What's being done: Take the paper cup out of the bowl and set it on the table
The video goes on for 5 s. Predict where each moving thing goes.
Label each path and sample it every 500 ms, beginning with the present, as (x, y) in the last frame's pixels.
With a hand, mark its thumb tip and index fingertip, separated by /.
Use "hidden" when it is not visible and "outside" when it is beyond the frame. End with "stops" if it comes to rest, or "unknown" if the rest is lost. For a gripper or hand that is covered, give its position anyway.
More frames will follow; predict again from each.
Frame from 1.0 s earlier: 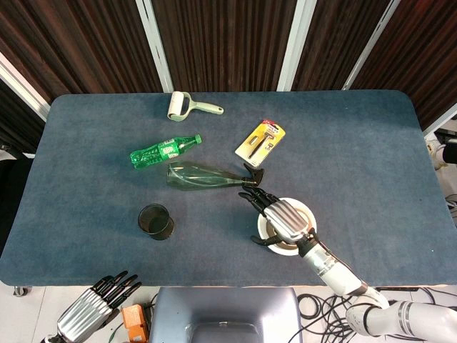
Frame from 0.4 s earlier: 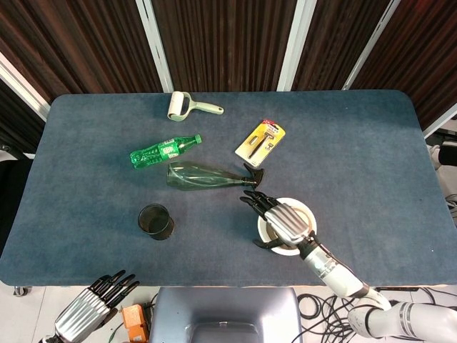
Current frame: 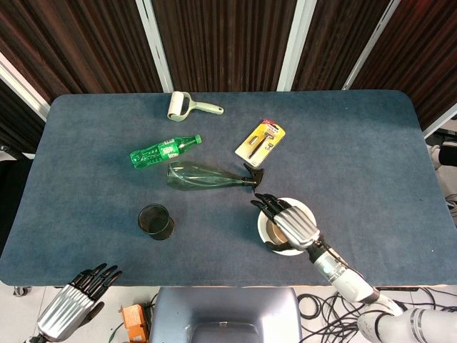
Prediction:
white paper cup: hidden (294, 225) (294, 225) (294, 225) (294, 225) (296, 227) (313, 226) (348, 233) (363, 234) (359, 233) (356, 233)
left robot hand: (103, 303)/(121, 272) (51, 287)/(50, 245) (18, 279)/(0, 247) (11, 277)/(0, 242) (12, 275)/(0, 240) (16, 275)/(0, 238) (18, 276)/(0, 237) (24, 275)/(9, 235) (32, 275)/(22, 234) (32, 275)/(22, 234) (29, 276)/(18, 234)
right robot hand: (265, 243)/(251, 202) (283, 245)/(268, 204) (294, 241)/(282, 200) (295, 239)/(284, 203) (294, 238)/(286, 210) (294, 236)/(290, 214) (310, 235)/(308, 214) (344, 241)/(344, 220) (358, 242)/(358, 221) (358, 246)/(358, 217) (367, 255)/(371, 213)

